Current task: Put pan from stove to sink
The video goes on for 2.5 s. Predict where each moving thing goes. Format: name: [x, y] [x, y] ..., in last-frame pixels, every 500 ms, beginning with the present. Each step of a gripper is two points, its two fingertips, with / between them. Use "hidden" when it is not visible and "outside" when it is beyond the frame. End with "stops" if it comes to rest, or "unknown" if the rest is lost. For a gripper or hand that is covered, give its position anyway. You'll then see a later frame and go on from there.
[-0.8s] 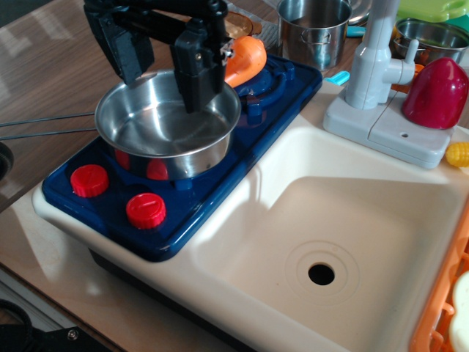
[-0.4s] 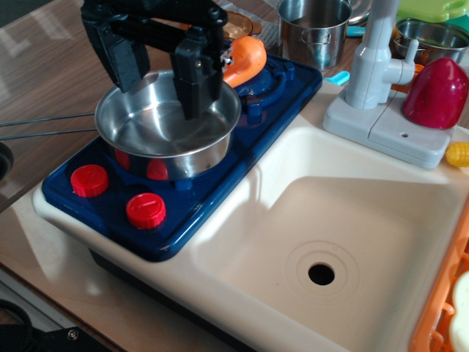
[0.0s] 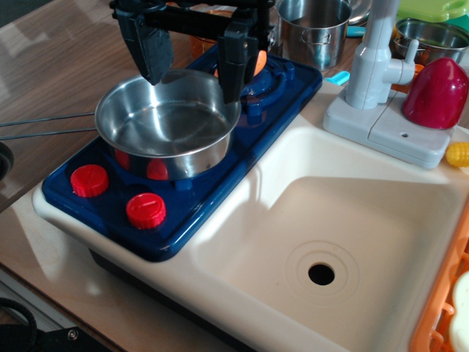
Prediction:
steel pan with wire handle: [166, 125] [166, 125] [166, 125] [163, 124] [196, 136] [263, 170]
black robot gripper: [155, 84]/[230, 103] [168, 105]/[243, 117] [182, 126]/[256, 131] [210, 135]/[248, 143] [254, 149]/[278, 157] [331, 187]/[352, 191]

